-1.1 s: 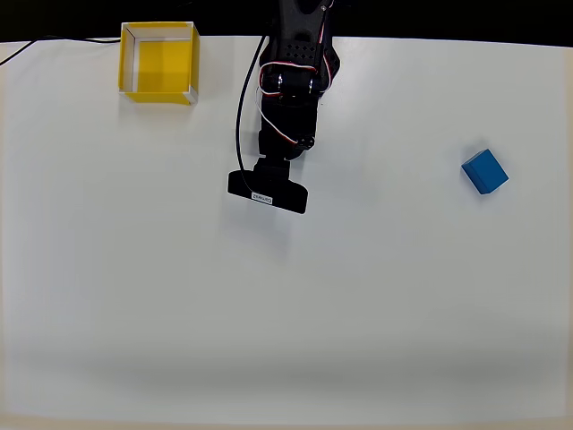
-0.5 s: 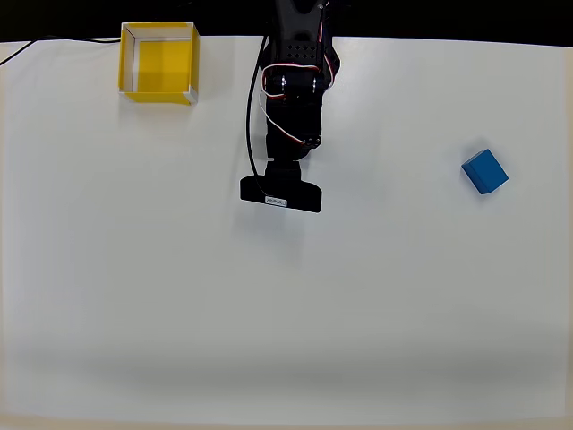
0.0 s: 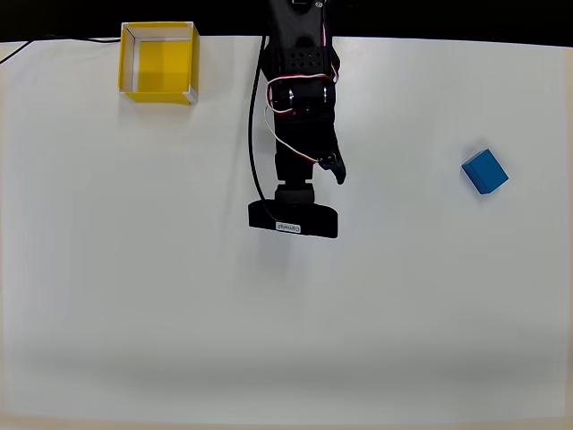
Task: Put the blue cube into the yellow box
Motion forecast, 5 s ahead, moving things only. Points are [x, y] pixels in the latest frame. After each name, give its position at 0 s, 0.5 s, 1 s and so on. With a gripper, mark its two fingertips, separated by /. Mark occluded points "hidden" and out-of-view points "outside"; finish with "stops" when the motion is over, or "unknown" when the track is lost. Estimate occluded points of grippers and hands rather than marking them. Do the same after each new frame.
blue cube: [485, 171] [485, 171] [485, 171] hidden hidden hidden hidden hidden hidden [203, 226] [138, 123]
gripper: [299, 185]/[330, 185] [378, 218]/[427, 210] [443, 222]/[499, 206] [472, 184]/[522, 163] [471, 181]/[517, 161] [472, 175]/[506, 159] [470, 176]/[489, 165] [447, 215]/[467, 204] [330, 285]/[357, 280] [165, 218]/[192, 230] [87, 89]/[102, 114]

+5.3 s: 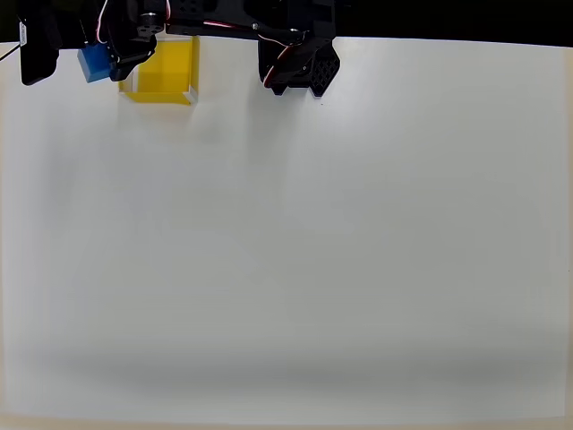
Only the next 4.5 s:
blue cube: [98, 61] [129, 57] [148, 61] [169, 66] [169, 66] hidden [169, 66] stops
gripper: [102, 49]/[110, 74] [132, 47]/[136, 71] [152, 50]/[156, 73] [170, 48]/[174, 78] [157, 29]/[161, 74] [128, 29]/[136, 67] [168, 156]/[174, 161] [262, 198]/[262, 198] [285, 180]/[285, 180] [288, 160]/[288, 160]

